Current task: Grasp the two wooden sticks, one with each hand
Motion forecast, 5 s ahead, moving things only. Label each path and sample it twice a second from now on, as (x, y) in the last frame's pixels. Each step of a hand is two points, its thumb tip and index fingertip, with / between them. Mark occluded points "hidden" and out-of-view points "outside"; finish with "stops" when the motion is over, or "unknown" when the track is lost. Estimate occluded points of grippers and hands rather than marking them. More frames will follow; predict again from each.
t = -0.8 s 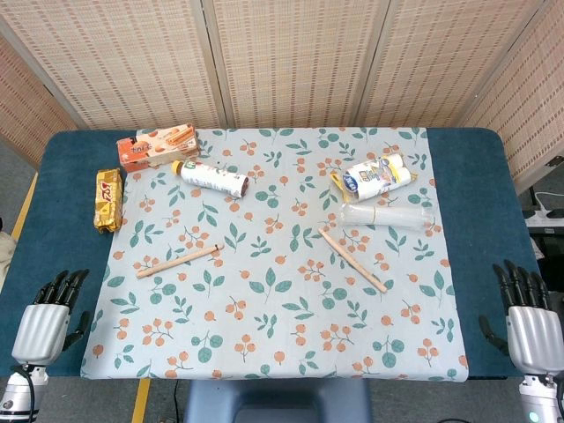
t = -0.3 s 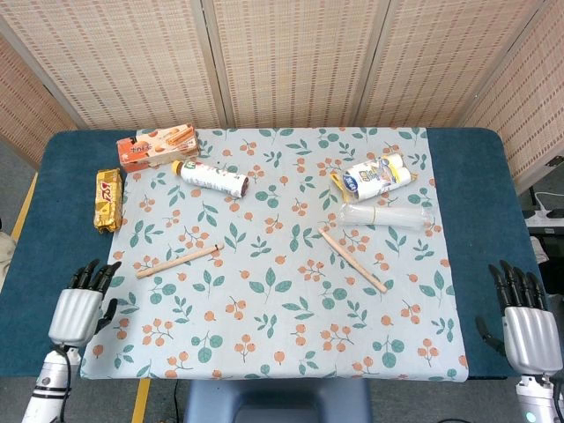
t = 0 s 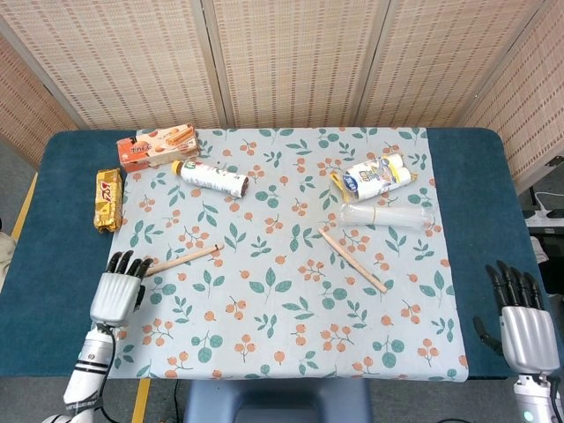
left robot hand: (143, 286)/(151, 260) (159, 276)/(167, 255) (160, 272)/(169, 253) (160, 271)/(169, 255) (160, 269)/(167, 253) (162, 267)/(170, 251) (165, 266)/(174, 251) (163, 267)/(172, 252) (159, 268)/(168, 252) stops
right robot hand: (476, 318)/(487, 266) (475, 319)/(486, 267) (475, 319)/(486, 266) (476, 318)/(488, 266) (464, 315)/(473, 263) (435, 298)/(442, 252) (390, 286)/(393, 250) (370, 287)/(372, 255) (360, 289)/(360, 258) (362, 286)/(360, 260) (361, 283)/(361, 259)

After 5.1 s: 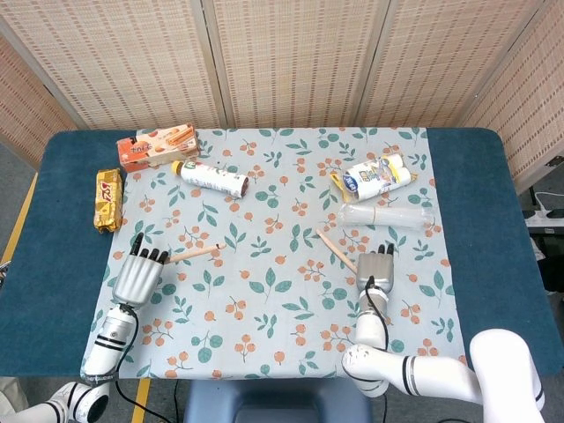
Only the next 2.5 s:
wooden stick: (180, 257) (180, 257) (182, 259) (182, 258) (177, 253) (176, 229)
wooden stick: (348, 263) (343, 267) (351, 269) (351, 264) (352, 256) (318, 262)
left robot hand: (157, 269)/(166, 253) (157, 269)/(166, 253) (159, 271)/(167, 255) (159, 270)/(168, 254) (154, 265)/(162, 248) (152, 242)/(160, 225)
right robot hand: (361, 283)/(361, 259) (360, 282)/(359, 261) (365, 282)/(365, 263) (368, 279)/(367, 259) (371, 275)/(370, 253) (337, 275)/(336, 257)

